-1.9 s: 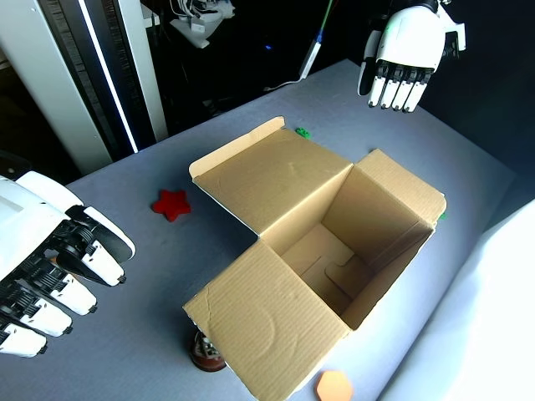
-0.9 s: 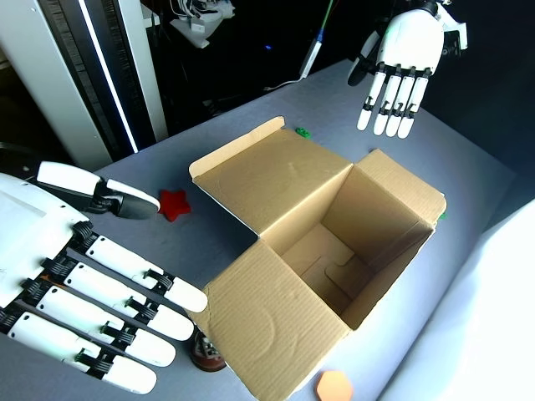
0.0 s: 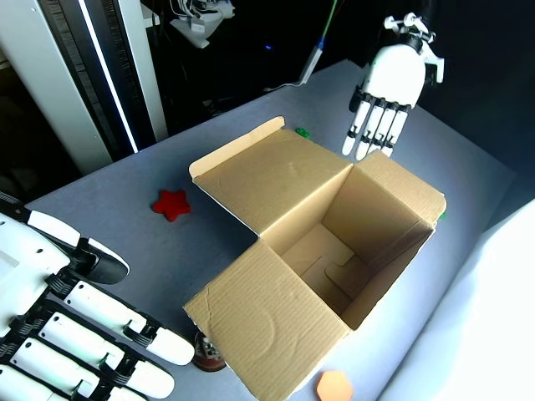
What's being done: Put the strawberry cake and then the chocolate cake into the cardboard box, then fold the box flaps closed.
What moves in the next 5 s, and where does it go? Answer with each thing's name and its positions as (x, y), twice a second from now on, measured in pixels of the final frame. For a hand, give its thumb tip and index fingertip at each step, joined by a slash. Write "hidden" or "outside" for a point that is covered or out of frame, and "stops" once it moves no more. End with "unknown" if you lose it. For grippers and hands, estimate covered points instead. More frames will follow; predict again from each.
strawberry cake: hidden hidden hidden hidden hidden hidden hidden hidden hidden (406, 150) (429, 136)
left robot hand: (128, 272)/(192, 356) (128, 272)/(190, 360) (127, 275)/(191, 361) (124, 279)/(191, 362) (125, 278)/(191, 363) (124, 279)/(189, 366) (123, 282)/(185, 372) (120, 285)/(180, 379) (118, 291)/(175, 389) (117, 294)/(171, 395) (115, 295)/(171, 397)
right robot hand: (352, 109)/(345, 154) (352, 128)/(347, 170) (353, 147)/(354, 187) (359, 164)/(363, 203) (364, 173)/(367, 207) (366, 178)/(367, 208) (365, 179)/(366, 205) (367, 175)/(369, 198) (377, 161)/(381, 183) (392, 145)/(400, 167) (415, 134)/(424, 155)

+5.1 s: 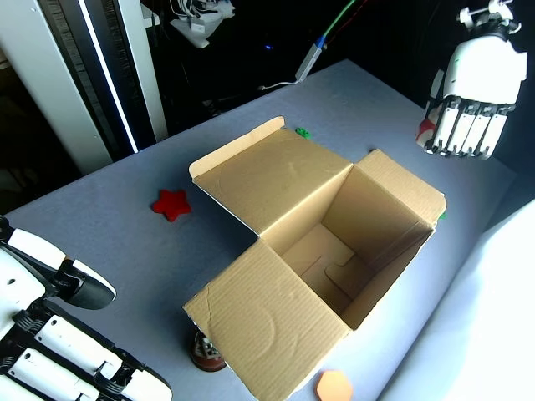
strawberry cake: (436, 132) (444, 128) (420, 135) (397, 153) (381, 180) (363, 202) (328, 241) (313, 277) (313, 258) stops
left robot hand: (115, 296)/(171, 397) (117, 294)/(171, 397) (117, 295)/(171, 396) (118, 294)/(173, 395) (119, 293)/(175, 395) (123, 294)/(179, 395) (139, 290)/(193, 392) (173, 278)/(226, 362) (189, 292)/(237, 366) (203, 301)/(249, 373) (204, 305)/(246, 372)
right robot hand: (422, 130)/(431, 151) (430, 125)/(440, 150) (410, 129)/(400, 156) (382, 147)/(363, 182) (364, 172)/(343, 210) (349, 184)/(330, 229) (340, 180)/(324, 248) (350, 160)/(349, 236) (371, 141)/(388, 212) (389, 117)/(415, 179) (387, 105)/(412, 160)

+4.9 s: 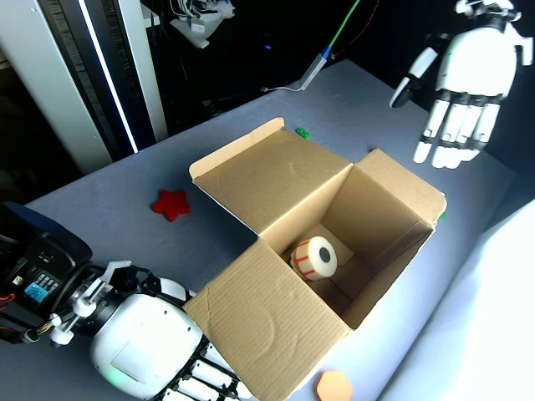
left robot hand: (205, 304)/(249, 374) (201, 311)/(235, 361) (199, 313)/(229, 351) (223, 270)/(258, 304) (247, 227)/(287, 256) (272, 184)/(316, 209) (310, 183)/(344, 208) (341, 180)/(368, 205) (343, 184)/(391, 211) (334, 199)/(425, 212) (270, 216)/(396, 280)
right robot hand: (392, 107)/(418, 162) (368, 99)/(387, 153) (364, 97)/(386, 150) (356, 106)/(379, 155) (349, 114)/(371, 160) (342, 123)/(364, 165) (344, 126)/(370, 165) (352, 132)/(384, 166) (357, 136)/(390, 169) (365, 138)/(399, 172) (379, 131)/(424, 173)

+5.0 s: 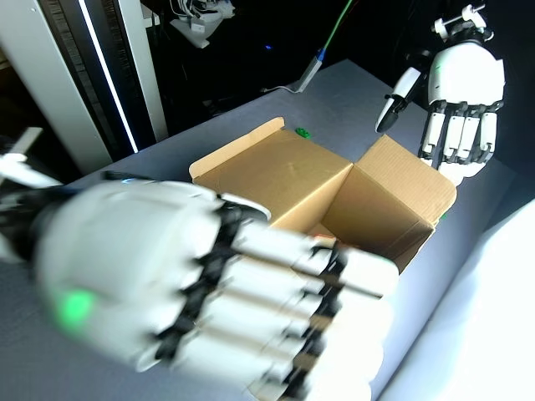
cardboard box: (313, 247) (313, 247) (308, 251) (308, 251) (308, 251) (311, 241) (316, 233) (322, 239) (323, 241) (315, 231) (315, 231)
left robot hand: (270, 216)/(396, 280) (179, 318)/(213, 399) (160, 368)/(159, 399) (179, 292)/(222, 376) (198, 276)/(242, 367) (224, 246)/(283, 325) (251, 214)/(326, 276) (265, 206)/(345, 263) (262, 209)/(337, 277) (252, 206)/(315, 292) (188, 231)/(241, 341)
right robot hand: (379, 131)/(424, 173) (369, 121)/(410, 166) (349, 116)/(383, 171) (331, 125)/(354, 185) (329, 143)/(346, 203) (339, 145)/(358, 208) (360, 136)/(388, 197) (373, 124)/(402, 181) (354, 118)/(371, 171) (318, 113)/(321, 163) (294, 119)/(297, 156)

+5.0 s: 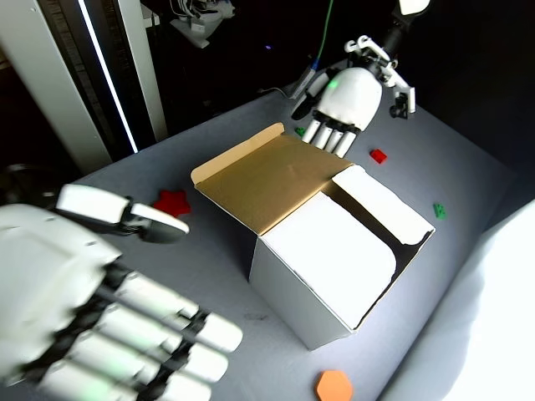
cardboard box: (315, 231) (315, 231) (330, 237) (344, 242) (341, 255) stops
left robot hand: (188, 231)/(241, 341) (181, 238)/(232, 356) (182, 241)/(230, 366) (182, 243)/(228, 376) (181, 246)/(227, 377) (183, 244)/(231, 373) (181, 246)/(228, 378) (183, 244)/(229, 370) (182, 244)/(215, 355) (177, 254)/(187, 336) (172, 264)/(159, 316)
right robot hand: (294, 119)/(297, 156) (273, 120)/(275, 154) (283, 110)/(285, 153) (293, 100)/(296, 152) (317, 134)/(330, 198) (332, 165)/(352, 231) (338, 155)/(357, 221) (352, 122)/(375, 183) (351, 101)/(372, 152) (352, 94)/(367, 128) (353, 86)/(361, 103)

